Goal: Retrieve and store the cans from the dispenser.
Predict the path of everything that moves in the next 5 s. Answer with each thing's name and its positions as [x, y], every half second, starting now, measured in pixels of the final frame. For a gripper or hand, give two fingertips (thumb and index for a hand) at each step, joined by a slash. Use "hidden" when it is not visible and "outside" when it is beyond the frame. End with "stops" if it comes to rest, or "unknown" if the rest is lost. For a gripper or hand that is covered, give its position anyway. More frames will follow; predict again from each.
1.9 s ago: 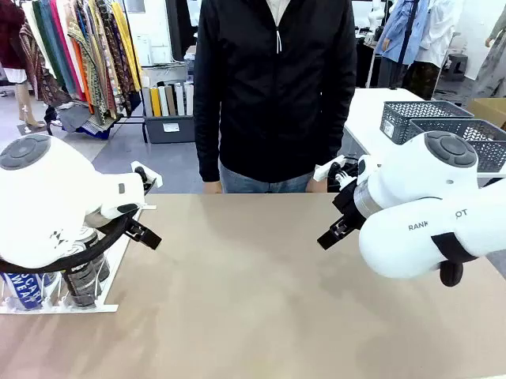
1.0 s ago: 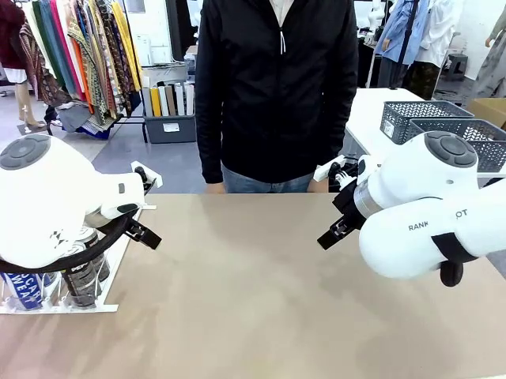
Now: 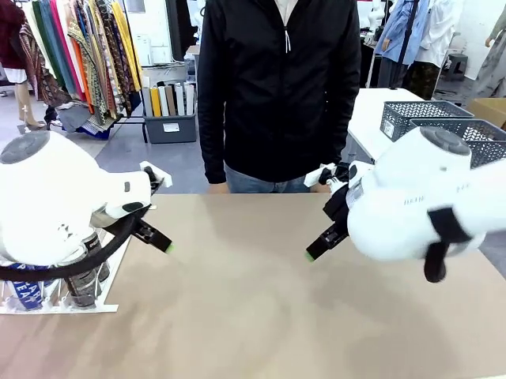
gray perforated plastic basket: [462, 145] [462, 145] [462, 145] [462, 146] [461, 149] [450, 187] [426, 220] [416, 235] stops
hand on the left: [229, 201]/[223, 211] [252, 201]/[247, 211] [346, 165]/[348, 175] [430, 131]/[442, 143] [428, 137]/[445, 147] [392, 156]/[406, 170] [366, 174]/[369, 193] [352, 176]/[346, 201] [337, 173]/[327, 201] [289, 185]/[281, 206] [241, 198]/[235, 211]
hand on the right: [311, 195]/[315, 205] [324, 191]/[329, 197] [370, 148]/[374, 156] [415, 113]/[411, 123] [412, 120]/[413, 125] [418, 146]/[425, 144] [411, 171]/[425, 171] [402, 178]/[419, 179] [387, 175]/[404, 178] [354, 183]/[366, 188] [321, 191]/[328, 199]
robot's left gripper: [169, 251]/[144, 234] [135, 238]/[131, 241] outside outside outside outside [46, 240]/[8, 240] [62, 252]/[24, 245] [75, 258]/[34, 255] [87, 266]/[45, 265] [96, 267]/[55, 266]
robot's right gripper: [333, 241]/[308, 258] [358, 228]/[352, 217] outside outside outside stops

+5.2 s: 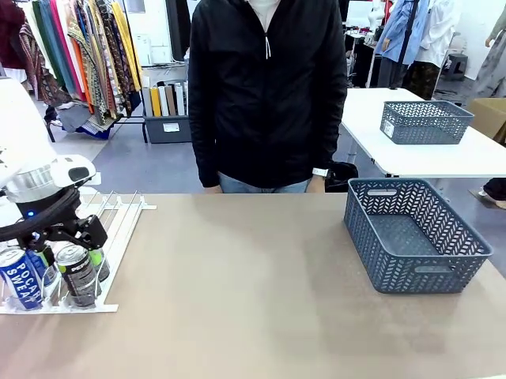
black Pepsi can: [77, 275] [77, 275] [77, 275] [72, 265] [37, 225] [15, 207] [14, 206] [127, 182] [228, 194] [274, 238] [266, 257]
black Pepsi can: [89, 253] [89, 253] [89, 253] [89, 253] [83, 267] [77, 275] stops
hand on the left: [221, 203]/[217, 212] [214, 204]/[209, 214] [225, 206]/[220, 215] outside [252, 205]/[247, 214] [255, 204]/[250, 213] [255, 204]/[250, 213] [254, 205]/[249, 214] outside outside outside
hand on the right: [308, 194]/[313, 203] [311, 195]/[316, 204] [318, 195]/[323, 205] [336, 194]/[341, 204] [341, 194]/[345, 203] [340, 193]/[344, 203] [341, 193]/[345, 203] [340, 193]/[344, 203] [339, 193]/[343, 203] [338, 193]/[342, 203] [334, 194]/[339, 204]
robot's left gripper: [96, 265]/[55, 265] [95, 265]/[53, 265] [90, 268]/[62, 268] [87, 265]/[59, 265] [38, 208]/[3, 209] [7, 187]/outside [8, 189]/outside [118, 165]/[84, 163] [287, 196]/[260, 187] [285, 243]/[262, 231] [277, 261]/[255, 249]

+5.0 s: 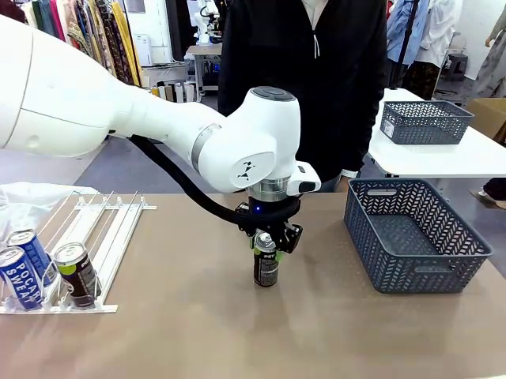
black Pepsi can: [266, 257] [266, 257] [266, 257] [266, 257] [268, 256] [312, 230] [399, 182] [404, 194] [409, 206] stops
hand on the left: outside outside outside [222, 194]/[212, 208] [258, 215]/[248, 231] [326, 216]/[323, 225] [400, 160]/[408, 170] [358, 158]/[362, 170] [317, 156]/[317, 170] [236, 189]/[229, 196] [218, 198]/[212, 207]
hand on the right: [334, 194]/[339, 204] [330, 194]/[335, 204] [323, 195]/[329, 205] [319, 195]/[324, 204] [320, 191]/[326, 198] [327, 190]/[332, 196] [330, 192]/[336, 199] [326, 193]/[331, 201] [322, 194]/[327, 203] [309, 193]/[314, 202] [306, 192]/[311, 201]
robot's left gripper: [277, 261]/[255, 249] [278, 261]/[253, 248] [279, 239]/[244, 224] [250, 168]/[207, 167] [64, 154]/[54, 186] outside outside outside outside [53, 233]/[18, 224] [59, 229]/[23, 218]

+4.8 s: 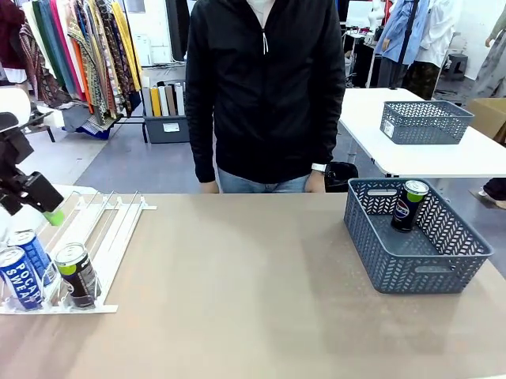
black Pepsi can: [77, 275] [77, 275] [77, 275] [77, 275] [77, 275] [77, 274] [73, 271] [35, 228] [20, 210] [19, 208] [184, 199]
hand on the left: [218, 198]/[213, 207] [217, 199]/[211, 208] [217, 201]/[212, 210] [230, 202]/[225, 212] [245, 203]/[241, 212] [256, 201]/[251, 210] [246, 201]/[241, 210] [241, 202]/[236, 211] stops
hand on the right: [306, 191]/[311, 201] [305, 193]/[311, 202] [310, 191]/[315, 201] [321, 193]/[326, 202] [334, 194]/[339, 203] [346, 195]/[350, 205] [334, 198]/[339, 207] stops
robot's left gripper: [57, 224]/[20, 213] [71, 234]/[35, 225] [93, 257]/[54, 254] [101, 275]/[61, 274] [101, 273]/[61, 272] [94, 275]/[66, 274] [92, 274]/[64, 273] [49, 223]/[15, 223] [31, 198]/outside [33, 199]/outside [193, 198]/[162, 193]

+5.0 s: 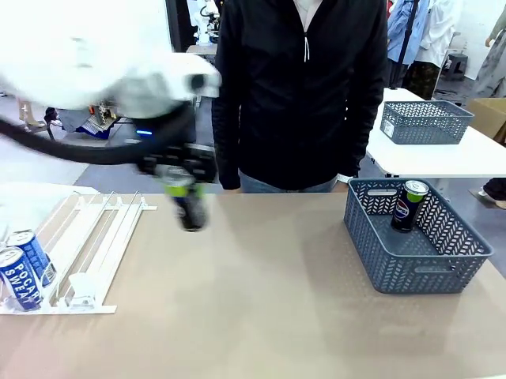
black Pepsi can: [184, 199] [257, 233] [267, 253] [265, 263] [265, 264] [266, 264] [266, 264] [290, 253] [329, 235] [369, 217] [385, 209]
hand on the left: [242, 205]/[237, 214] outside outside outside outside [294, 181]/[290, 188] [287, 224]/[272, 235] [287, 234]/[268, 247] [294, 203]/[281, 214] [300, 173]/[294, 181] [281, 172]/[277, 180]
hand on the right: [331, 198]/[336, 208] [332, 198]/[337, 208] [332, 198]/[337, 208] [331, 198]/[336, 207] [331, 197]/[336, 207] [330, 197]/[335, 207] [331, 195]/[336, 204] [331, 193]/[335, 202] [328, 193]/[333, 202] [326, 193]/[331, 203] [321, 193]/[326, 202]
robot's left gripper: [193, 198]/[162, 193] [284, 237]/[258, 228] [283, 256]/[258, 247] [277, 268]/[253, 258] [278, 263]/[250, 251] [265, 203]/[225, 195] [125, 146]/[93, 168] outside outside outside outside

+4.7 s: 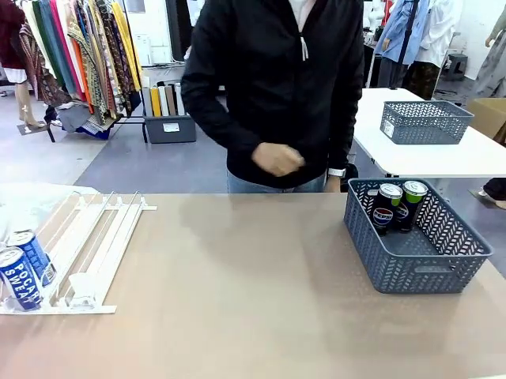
gray perforated plastic basket: [416, 236] [416, 236] [416, 236] [416, 236] [416, 236] [420, 225] [431, 191] [442, 155] [450, 147] [457, 146] [459, 145]
black Pepsi can: [409, 206] [409, 206] [409, 206] [409, 206] [409, 206] [407, 197] [407, 170] [408, 142] [415, 136] [423, 135] [425, 135]
black Pepsi can: [385, 209] [385, 209] [385, 209] [385, 209] [385, 209] [384, 200] [398, 175] [416, 148] [427, 142] [436, 141] [438, 141]
blue Pocari Sweat can: [21, 278] [21, 278] [21, 278] [21, 278] [21, 278] [21, 278] [21, 278] [21, 278] [13, 270] [3, 261] hidden
blue Pocari Sweat can: [33, 258] [33, 258] [33, 258] [33, 258] [33, 258] [33, 258] [33, 258] [33, 258] [32, 261] [30, 265] [20, 279]
hand on the left: [303, 160]/[299, 167] [266, 180]/[263, 188] [230, 199]/[226, 208] [270, 191]/[266, 207] [341, 179]/[337, 202] [357, 181]/[363, 201] [386, 165]/[397, 178] [425, 145]/[439, 153] [403, 152]/[410, 161] [364, 167]/[363, 178] [253, 199]/[247, 208]
hand on the right: [325, 193]/[330, 203] [318, 193]/[324, 202] [312, 193]/[317, 201] [327, 187]/[329, 201] [350, 178]/[347, 201] [392, 172]/[409, 183] [393, 149]/[415, 154] [386, 124]/[401, 128] [374, 132]/[386, 137] [361, 149]/[369, 155] [332, 188]/[340, 193]
robot's left gripper: outside outside outside outside [13, 245]/outside [37, 265]/outside [40, 272]/outside [37, 274]/outside [30, 277]/[2, 279] [10, 260]/outside outside

